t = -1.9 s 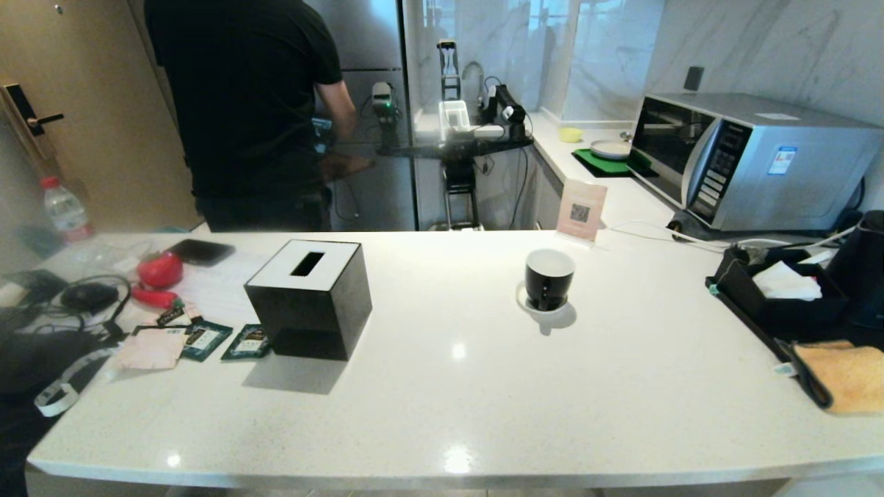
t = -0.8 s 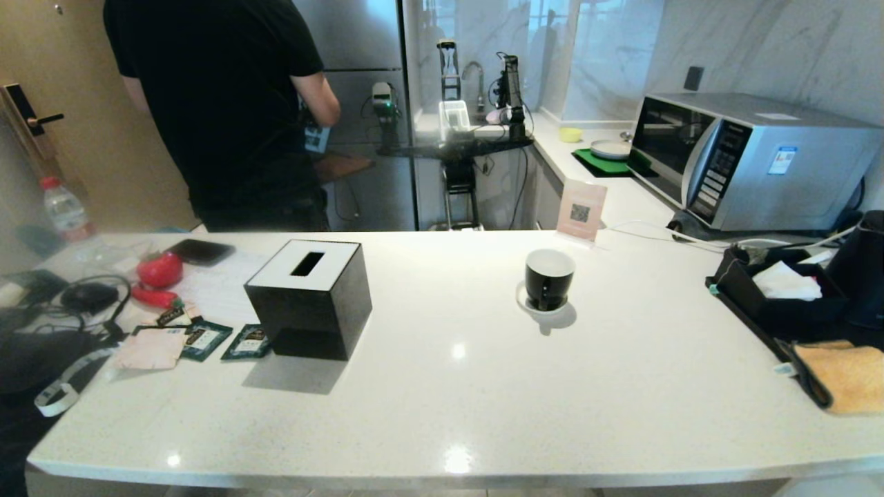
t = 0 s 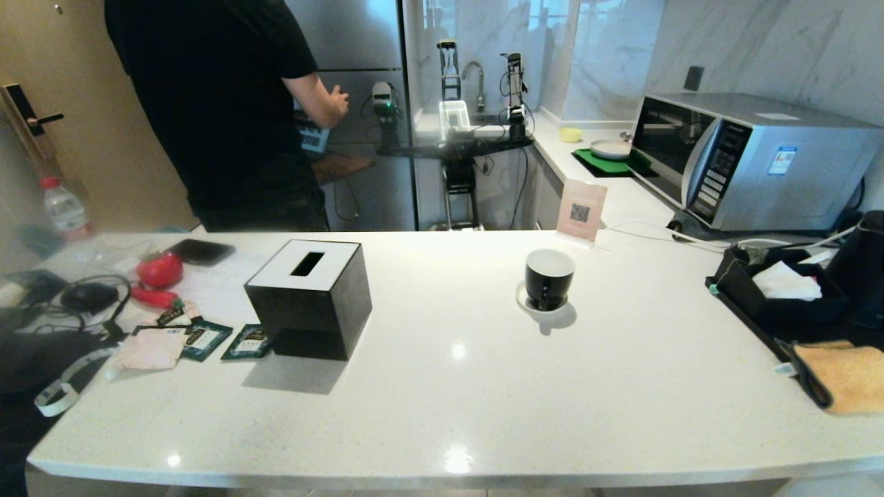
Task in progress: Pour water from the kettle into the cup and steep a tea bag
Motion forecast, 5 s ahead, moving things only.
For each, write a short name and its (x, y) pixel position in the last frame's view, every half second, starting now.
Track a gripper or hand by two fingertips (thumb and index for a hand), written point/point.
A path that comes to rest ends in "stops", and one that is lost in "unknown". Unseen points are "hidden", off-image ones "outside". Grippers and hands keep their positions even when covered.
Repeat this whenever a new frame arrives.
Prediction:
black electric kettle: (870, 271) (859, 273) (834, 275) (788, 275) (736, 274) (688, 273) (685, 273) stops
hand on the right: (337, 87)/(347, 95) (329, 87)/(339, 95) (311, 84)/(321, 92) (279, 78)/(288, 87) (265, 94)/(272, 103) (252, 109)/(257, 117) (256, 112)/(262, 120) (260, 114)/(268, 122) (262, 115)/(271, 122) (261, 114)/(269, 120) (250, 107)/(258, 114)
hand on the left: outside outside outside outside outside (190, 120)/(197, 124) (197, 125)/(206, 126) (204, 130)/(214, 127) (209, 133)/(220, 129) (206, 133)/(219, 128) (192, 126)/(204, 122)

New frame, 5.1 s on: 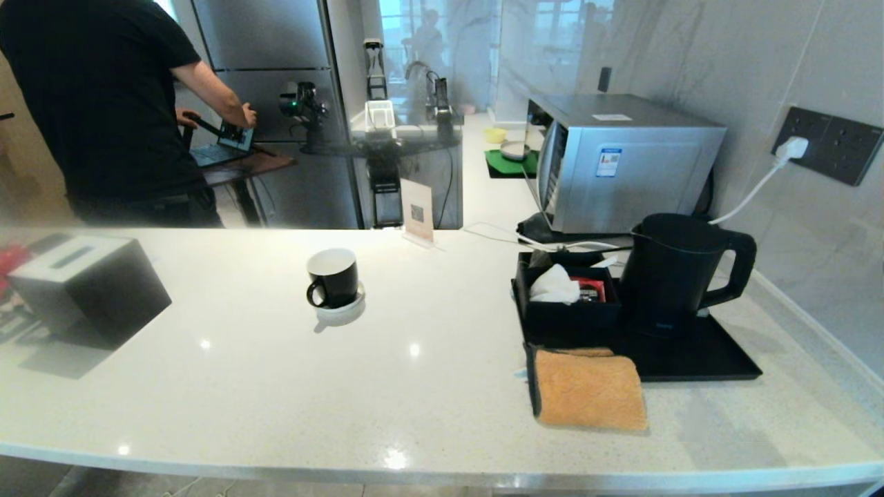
hand on the right: (246, 105)/(254, 112) (229, 99)/(238, 107) (230, 98)/(239, 106) (235, 98)/(245, 105) (240, 97)/(250, 104) (243, 95)/(253, 103) (239, 91)/(249, 98) (234, 88)/(243, 96) (236, 93)/(244, 102) (245, 105)/(253, 114) (256, 115)/(263, 122)
hand on the left: (188, 124)/(199, 120) (173, 121)/(182, 116) (173, 120)/(181, 115) (176, 120)/(185, 115) (179, 121)/(189, 115) (182, 121)/(192, 117) (181, 121)/(190, 116) (173, 120)/(182, 115) (169, 119)/(178, 115) (177, 120)/(186, 115) (186, 124)/(196, 118)
robot's right gripper: (877, 347)/(880, 347) (789, 333)/(791, 333) (747, 317)/(753, 317) (723, 287)/(772, 291) (719, 275)/(783, 281) (710, 266)/(777, 274) (705, 248)/(771, 256) (701, 238)/(766, 246) (700, 237)/(765, 244) (712, 236)/(754, 241) (725, 238)/(741, 239)

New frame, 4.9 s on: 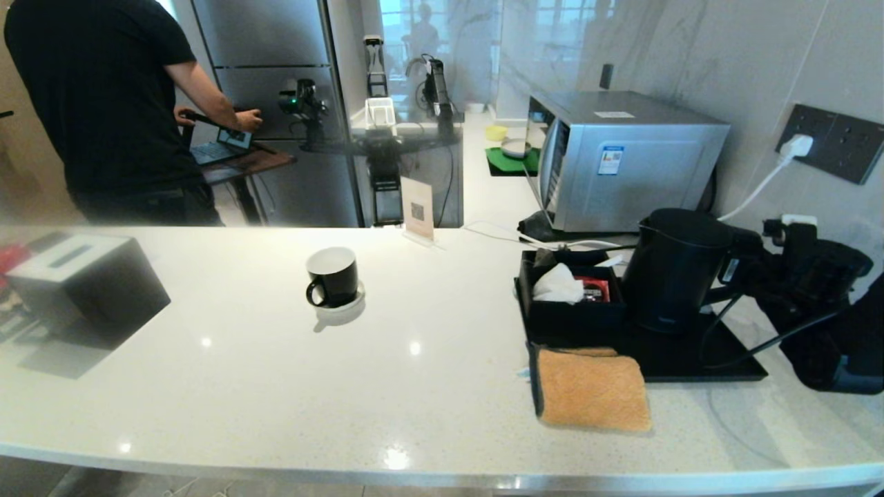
black electric kettle: (685, 269) (686, 272) (689, 275) (698, 273) (711, 276) (726, 280) (742, 288) (738, 286) (733, 286) stops
hand on the right: (254, 112)/(261, 120) (259, 122)/(268, 128) (266, 126)/(274, 131) (269, 128)/(279, 132) (268, 127)/(277, 131) (264, 124)/(273, 129) (249, 116)/(258, 123) (233, 106)/(243, 114) (233, 102)/(242, 110) (238, 103)/(247, 111) (242, 103)/(250, 111)
hand on the left: (185, 123)/(195, 117) (189, 125)/(199, 120) (197, 129)/(207, 125) (203, 131)/(212, 127) (199, 130)/(210, 126) (193, 127)/(204, 124) (177, 121)/(186, 117) (163, 119)/(173, 114) (158, 118)/(167, 114) outside outside
robot's right gripper: (726, 238)/(741, 239) (727, 239)/(743, 241) (735, 238)/(751, 240) (745, 236)/(763, 238) (757, 237)/(775, 239) (782, 237)/(802, 240) (805, 244)/(827, 247) (795, 235)/(817, 237) stops

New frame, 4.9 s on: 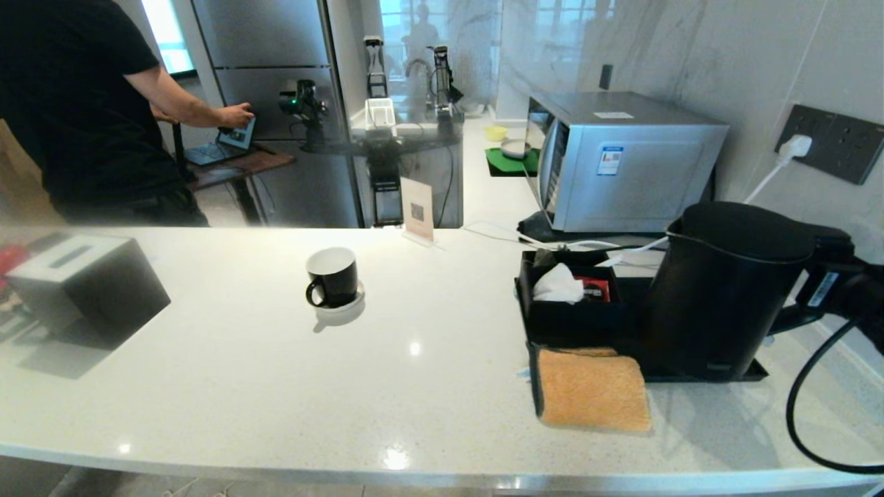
black electric kettle: (729, 290) (728, 292) (726, 294) (725, 299) (724, 302) (722, 303) (719, 303) (716, 303) (718, 294) (712, 282) (701, 268)
hand on the right: (245, 105)/(253, 113) (235, 98)/(244, 105) (226, 91)/(234, 97) (229, 84)/(236, 91) (241, 88)/(247, 96) (249, 95)/(254, 104) outside outside outside (302, 126)/(309, 134) (309, 153)/(316, 160)
robot's right gripper: (792, 237)/(814, 240) (791, 240)/(813, 242) (788, 240)/(810, 242) (785, 245)/(806, 247) (788, 249)/(811, 251) (789, 248)/(811, 250) (786, 248)/(808, 250) (783, 248)/(804, 250) (781, 248)/(802, 250) (775, 231)/(796, 233) (759, 214)/(779, 215)

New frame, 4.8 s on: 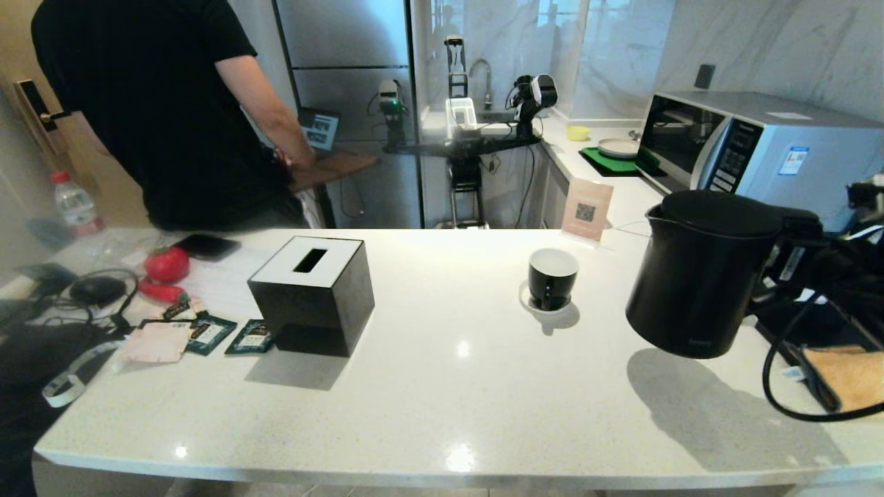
black electric kettle: (706, 273) (693, 261) (680, 248) (666, 245) (649, 239) (636, 235) (634, 235) stops
hand on the right: (309, 153)/(316, 160) outside outside outside (310, 155)/(318, 163) (304, 208)/(312, 217) stops
robot's right gripper: (765, 221)/(786, 223) (747, 210)/(767, 210) (728, 197)/(747, 197) (710, 196)/(728, 194) (684, 181)/(700, 178) (667, 175)/(683, 170) (665, 177)/(680, 172) (664, 178)/(679, 172) (655, 177)/(669, 170) (650, 173)/(663, 165) (650, 173)/(663, 164)

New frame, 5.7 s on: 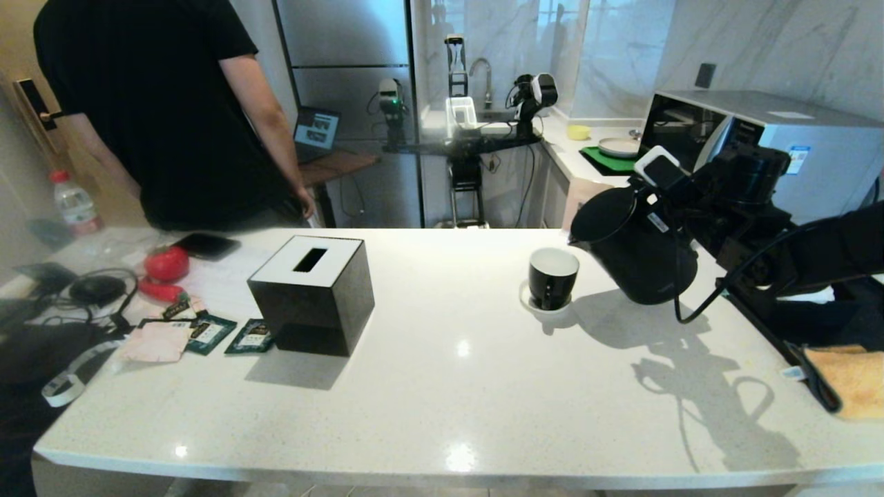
hand on the right: (304, 208)/(312, 218) (305, 209)/(314, 218) (307, 210)/(315, 220) (309, 214)/(317, 223) (304, 193)/(309, 203) outside (294, 196)/(299, 206) (283, 201)/(289, 211) (267, 175)/(276, 184) (256, 149)/(264, 156) (253, 159)/(261, 163)

